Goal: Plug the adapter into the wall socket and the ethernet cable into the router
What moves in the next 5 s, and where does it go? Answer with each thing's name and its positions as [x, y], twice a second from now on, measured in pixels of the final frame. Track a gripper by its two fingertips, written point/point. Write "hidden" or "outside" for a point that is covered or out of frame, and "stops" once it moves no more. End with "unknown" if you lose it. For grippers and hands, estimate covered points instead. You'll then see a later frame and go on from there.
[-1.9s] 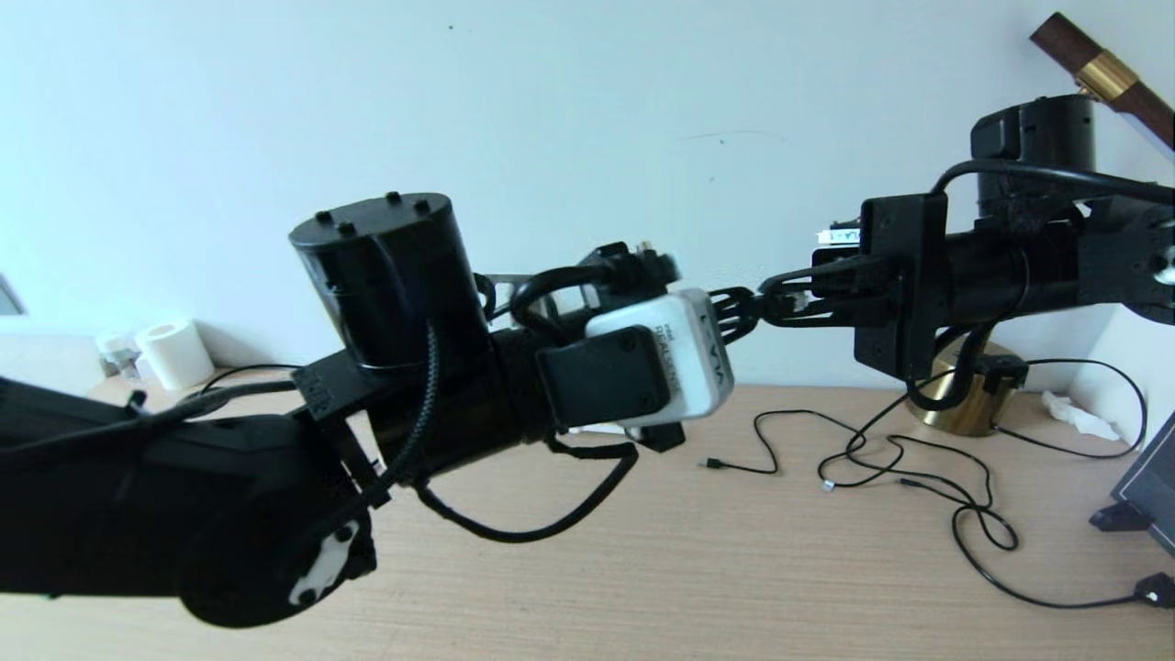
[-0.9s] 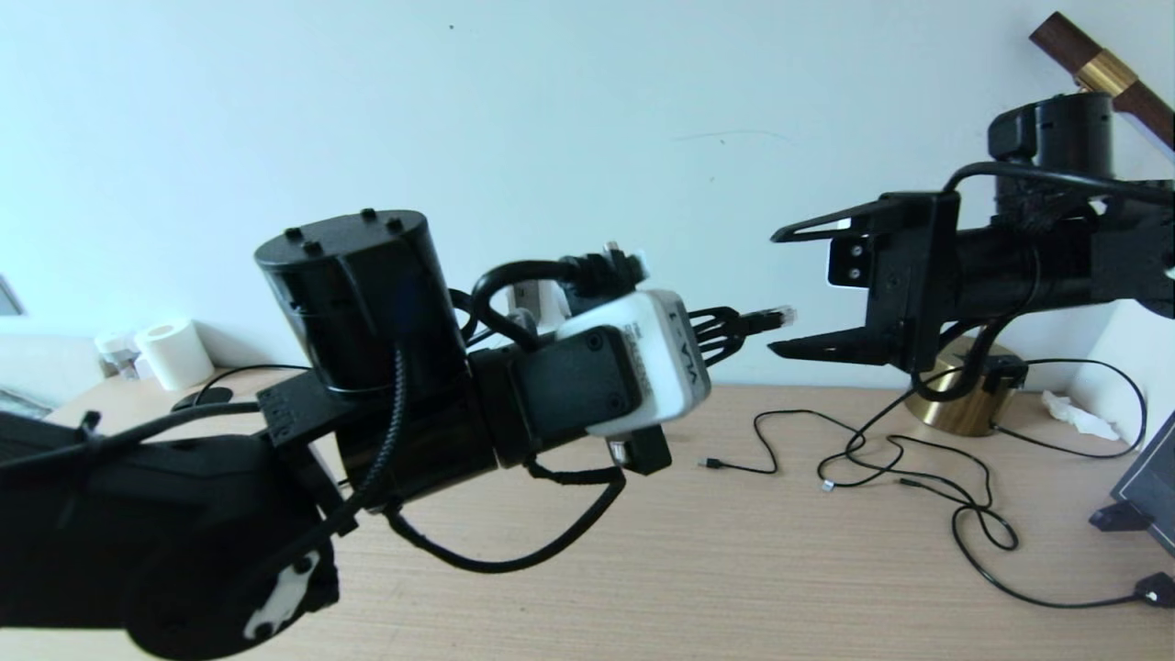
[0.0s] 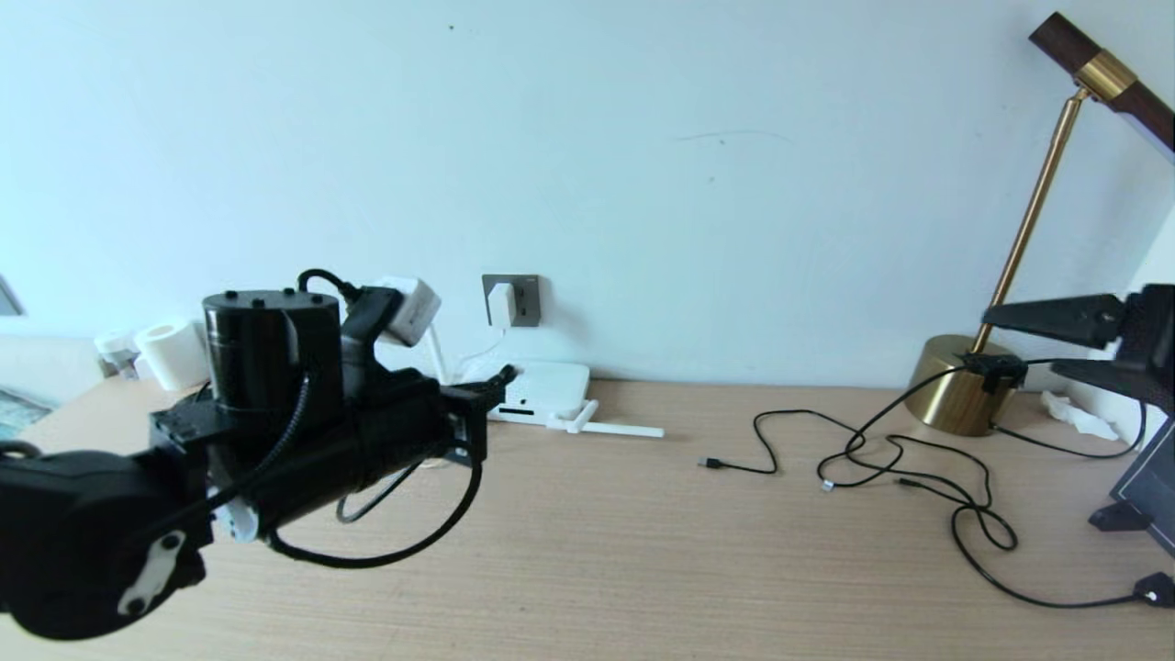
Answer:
black ethernet cable: [352, 437] [339, 441] [336, 444] [339, 446] [341, 448] [341, 448] [344, 447] [346, 446] [342, 448] [336, 451] [330, 452]
robot's left gripper: [483, 388]/[490, 390] [460, 433]/[466, 432] [455, 470]/[462, 470] [474, 495]/[481, 495] [474, 510]/[481, 511] [477, 509]/[483, 509] [485, 505]/[491, 506] [513, 491]/[519, 491] [491, 489]/[498, 489] [481, 479]/[488, 479] [461, 473]/[468, 473]
robot's right gripper: [988, 307]/[1056, 360] outside outside outside outside outside stops

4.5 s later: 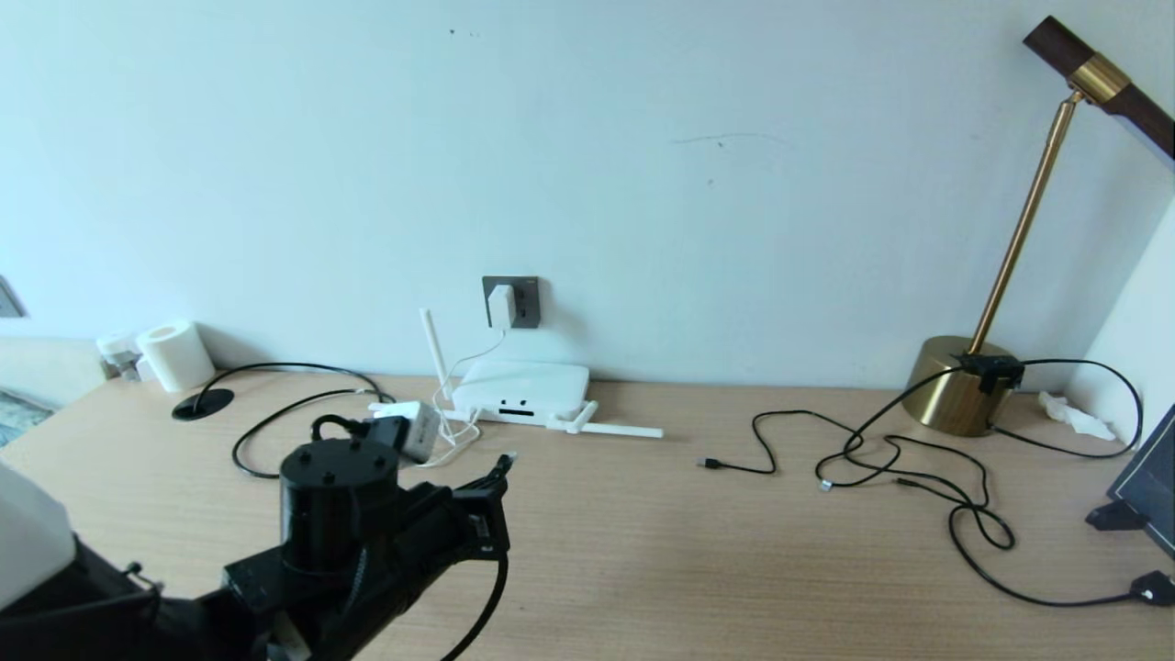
robot's left gripper: [481, 478]/[487, 478] [460, 473]/[467, 473] [456, 467]/[462, 466] [468, 463]/[474, 463] [476, 465]/[482, 464] [479, 458]/[484, 456] [487, 457]/[492, 456] [485, 456]/[490, 455] [475, 452]/[480, 452] stops

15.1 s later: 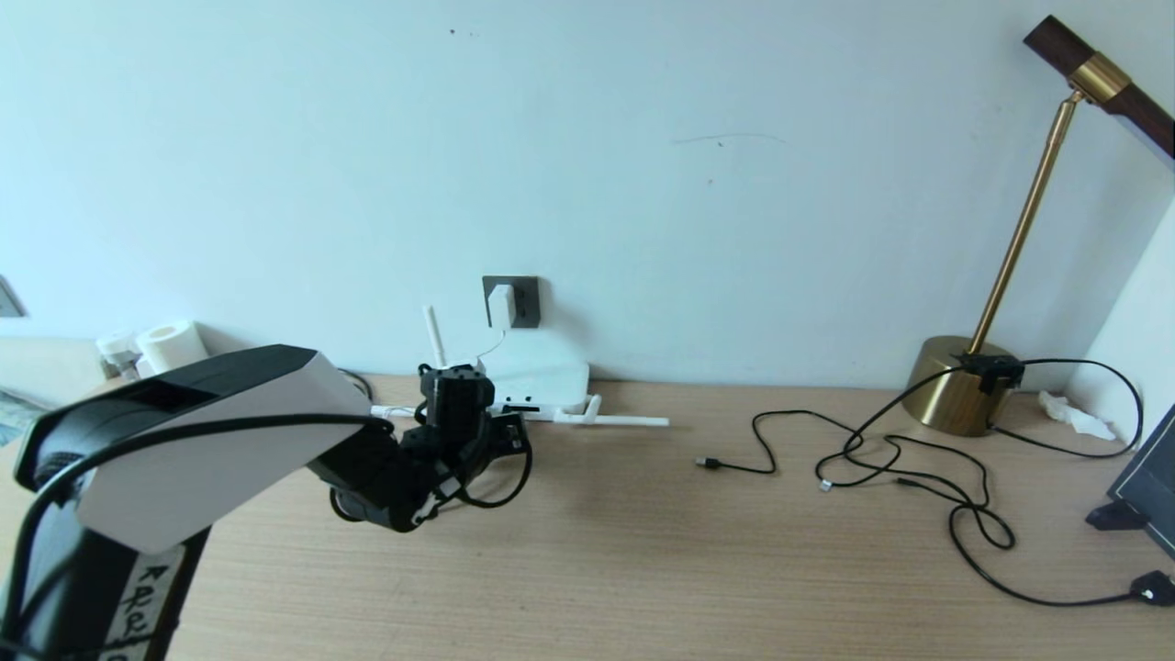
robot's left gripper: [493, 422]/[497, 422] [494, 420]/[498, 420] [494, 418]/[499, 418] [495, 415]/[499, 415] [494, 415]/[499, 415] [493, 420]/[498, 420] [493, 423]/[498, 423] [494, 423]/[501, 422] [478, 427]/[521, 421] [468, 429]/[526, 420] [465, 431]/[527, 419]

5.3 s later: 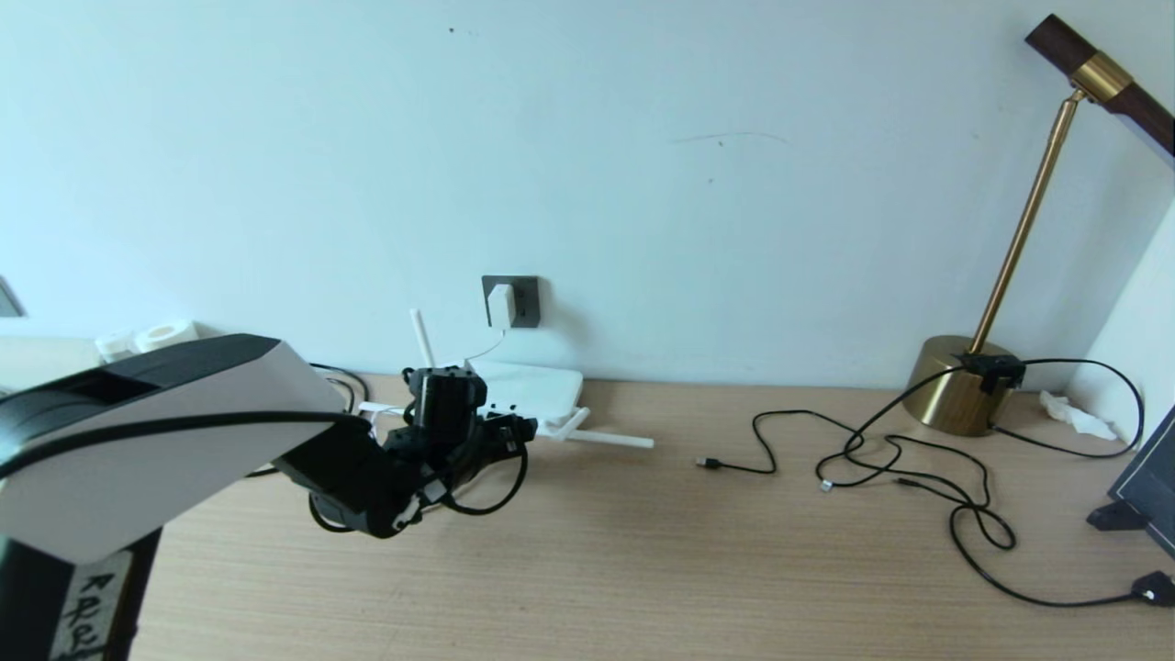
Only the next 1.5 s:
robot's left gripper: [461, 437]/[525, 424] [439, 401]/[493, 394] [284, 285]/[288, 285] outside

